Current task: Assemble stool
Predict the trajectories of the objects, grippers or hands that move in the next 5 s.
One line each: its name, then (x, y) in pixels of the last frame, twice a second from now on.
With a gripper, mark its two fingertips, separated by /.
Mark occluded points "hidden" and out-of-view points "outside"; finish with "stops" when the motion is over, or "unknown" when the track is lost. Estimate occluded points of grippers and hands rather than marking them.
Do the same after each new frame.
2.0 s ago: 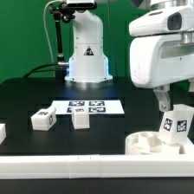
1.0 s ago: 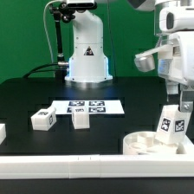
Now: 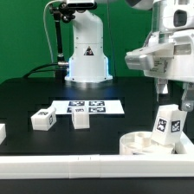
round white stool seat: (147, 146) (147, 146) (147, 146) (145, 145) (145, 144) (147, 144) (150, 143) (153, 146) stops
gripper: (184, 109)/(165, 103) (178, 117)/(160, 109) (173, 116)/(163, 112) (169, 116)/(165, 112) (162, 116)/(167, 112) (160, 116)/(171, 113) (159, 115)/(177, 113) (162, 115)/(182, 114) (163, 114)/(181, 116) (166, 114)/(180, 117) (170, 113)/(179, 117)

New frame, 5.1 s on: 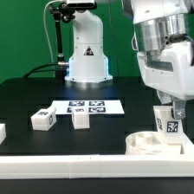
gripper: (170, 113)/(178, 117) (167, 109)/(184, 115) (164, 105)/(188, 108) (158, 102)/outside (155, 104)/outside (159, 105)/(189, 98) (164, 106)/(181, 98) (170, 111)/(172, 102) (177, 118)/(165, 108) (174, 122)/(164, 113) (171, 121)/(166, 115)

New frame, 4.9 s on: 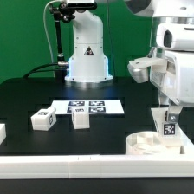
white stool leg: (167, 128) (167, 128) (170, 128) (171, 128) (171, 128) (169, 129) (173, 128) (173, 128) (172, 127) (170, 126) (170, 126)
round white stool seat: (153, 146) (153, 146) (153, 146) (153, 145) (152, 144) (151, 143) (153, 145) (152, 144) (150, 143) (148, 141) (148, 141)
gripper: (171, 121)/(166, 115) (166, 120)/(169, 115) (165, 118)/(177, 116) (164, 118)/(181, 116) (163, 117)/(182, 118) (163, 116)/(181, 119) (170, 115)/(184, 119) (173, 114)/(180, 120) (179, 114)/(179, 120) (182, 113)/(181, 120) (169, 97)/(177, 105)

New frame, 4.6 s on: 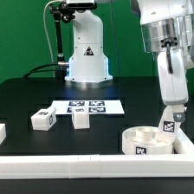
gripper: (180, 110)/(181, 119) (165, 96)/(176, 103) (160, 94)/(174, 101) (139, 95)/(160, 102) (122, 97)/(146, 102) (109, 103)/(143, 105) (98, 105)/(132, 103) (78, 114)/(109, 111) (61, 116)/(91, 113) (61, 117)/(91, 116) (67, 113)/(95, 113)

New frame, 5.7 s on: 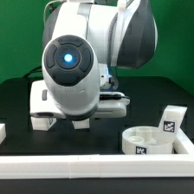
white stool leg: (81, 117) (81, 117) (81, 117) (79, 115) (99, 86) (101, 89) (109, 98) (114, 105) (120, 101) (125, 106) (129, 110)
gripper: (67, 118)/(94, 117) (67, 120)/(94, 119) (74, 121)/(89, 120) (72, 119)/(87, 118) (91, 89)/(106, 90) (93, 93)/(109, 94) (101, 97)/(118, 97) (104, 101)/(122, 101) (110, 93)/(129, 93) (116, 96)/(136, 96) (119, 102)/(139, 102)

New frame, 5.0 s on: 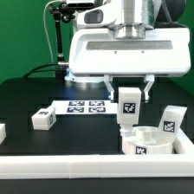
white stool leg: (129, 110) (139, 113) (138, 116) (137, 120) (136, 123) (135, 124) stops
gripper: (119, 102)/(139, 102) (131, 105)/(150, 104) (129, 108)/(148, 108) (128, 112)/(147, 112) (128, 116)/(147, 116) (127, 118)/(146, 118) (117, 111)/(153, 111) (113, 102)/(150, 102) (115, 105)/(151, 105) (114, 107)/(151, 106) (118, 112)/(154, 111)

